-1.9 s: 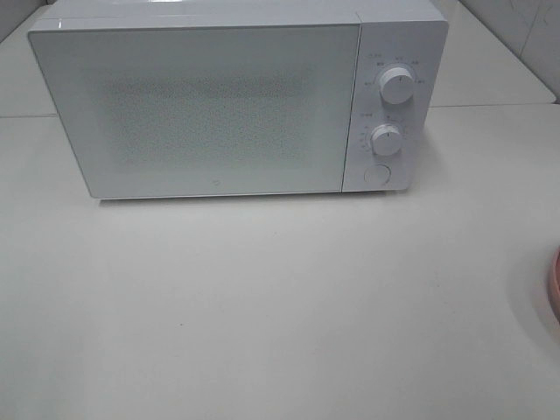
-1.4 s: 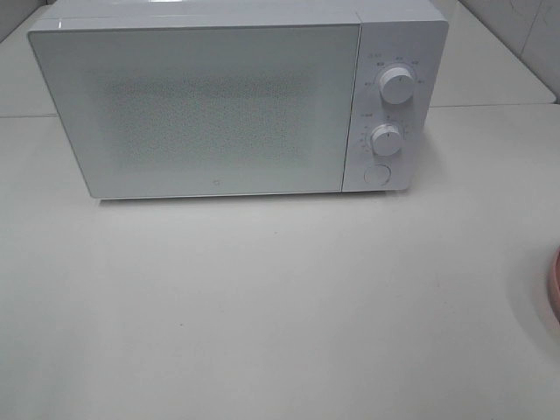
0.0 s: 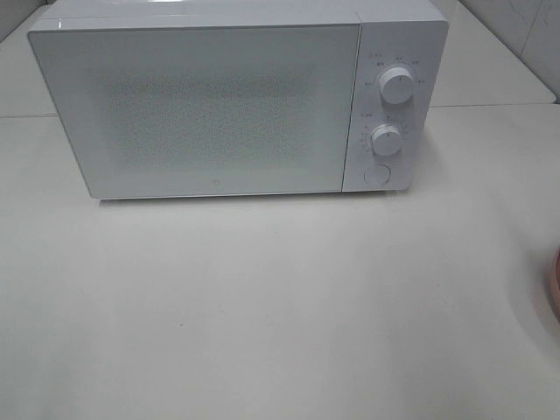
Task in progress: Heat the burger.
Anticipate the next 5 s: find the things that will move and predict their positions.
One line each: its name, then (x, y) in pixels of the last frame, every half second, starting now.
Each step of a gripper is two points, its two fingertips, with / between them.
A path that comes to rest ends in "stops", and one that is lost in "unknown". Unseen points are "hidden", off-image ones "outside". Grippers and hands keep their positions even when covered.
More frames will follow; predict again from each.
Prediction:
black robot gripper: outside (509, 70)/(516, 66) (484, 90)/(491, 85) (447, 115)/(454, 109) (423, 133)/(429, 127) (412, 152)/(417, 147) (408, 181)/(413, 177) (409, 184)/(413, 180) (410, 187)/(413, 182) (407, 189)/(410, 184) (390, 191)/(392, 187)

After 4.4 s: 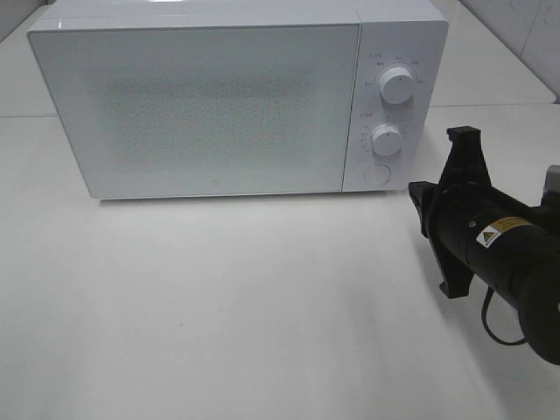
white microwave door: (203, 110) (203, 110) (203, 110) (203, 110) (203, 110) (200, 128) (169, 164) (137, 191) (128, 196) stops
black robot gripper: (410, 189)/(413, 184) (394, 191)/(396, 186) (383, 187)/(385, 182) (378, 178)/(380, 173) (372, 176)/(375, 172) (368, 176)/(371, 171) (372, 176)/(375, 172) (379, 181)/(381, 177) (386, 188)/(389, 183) (402, 190)/(407, 182) (419, 191)/(425, 180)

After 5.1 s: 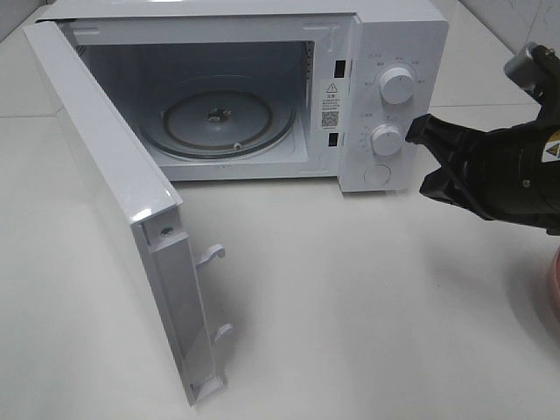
black robot gripper: (422, 192)/(429, 179) (455, 266)/(464, 260) (461, 290)/(496, 288) (502, 296)/(526, 290) (542, 303)/(556, 293) (537, 311)/(558, 297) (532, 315)/(558, 298) (536, 315)/(558, 299) (556, 310)/(558, 298) (558, 305)/(558, 295) (558, 304)/(558, 293)

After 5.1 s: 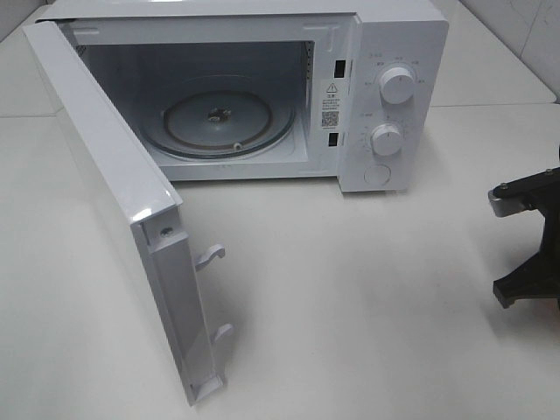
pink plate: hidden hidden hidden (558, 219) (558, 217) (557, 204) (544, 207) (490, 200) (436, 194) (394, 190) (372, 186)
burger: hidden hidden hidden hidden hidden (557, 155) (527, 159) (465, 159) (403, 158) (354, 163) (331, 165)
black robot gripper: (558, 304)/(558, 293) (558, 283)/(558, 274) (558, 258)/(558, 249) (558, 254)/(558, 245) (558, 245)/(558, 234) (558, 219)/(558, 207) (557, 213)/(558, 201) (516, 202)/(518, 190) (474, 191)/(476, 178) (439, 186)/(441, 172) (422, 182)/(424, 169)

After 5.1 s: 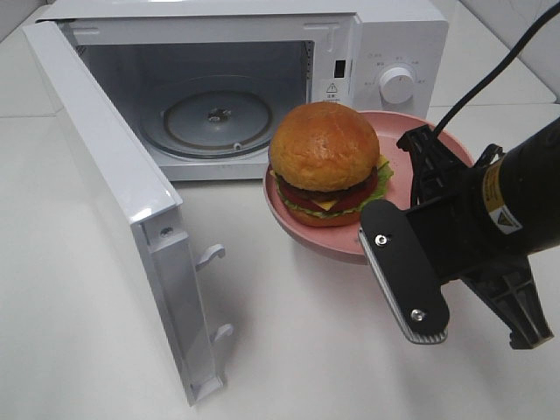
pink plate: (368, 186) (351, 178) (334, 169) (319, 164) (299, 176) (272, 183) (254, 167) (240, 158) (225, 147) (214, 138) (217, 127)
burger: (328, 165) (314, 159) (302, 150) (291, 145) (272, 159) (244, 168) (225, 152) (211, 143) (195, 133) (185, 123) (190, 109)
black robot gripper: (420, 181)/(422, 168) (415, 170)/(415, 157) (407, 158)/(407, 145) (393, 152)/(393, 139) (368, 163)/(368, 150) (334, 168)/(334, 155) (308, 152)/(309, 140) (287, 143)/(288, 131) (268, 132)/(269, 120) (250, 124)/(251, 112) (247, 119)/(248, 108)

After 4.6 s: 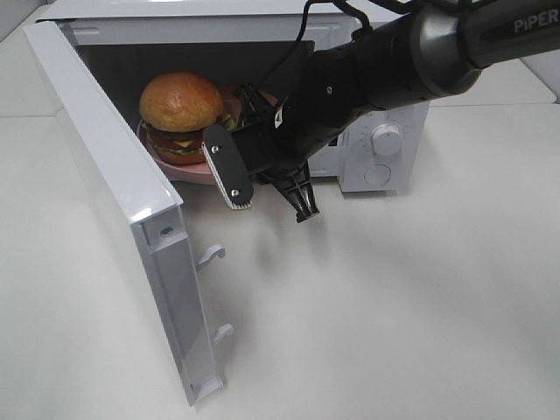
pink plate: (213, 136) (218, 126) (223, 117) (226, 112) stops
burger: (185, 119) (191, 107) (197, 98) (201, 91) stops
black robot gripper: (248, 122)/(248, 110) (247, 118)/(247, 108) (247, 116)/(247, 106) (249, 115)/(250, 104) (249, 130)/(251, 92) (250, 151)/(255, 79) (263, 172)/(268, 74) (284, 180)/(301, 73) (321, 183)/(358, 77) (406, 171)/(454, 92) outside

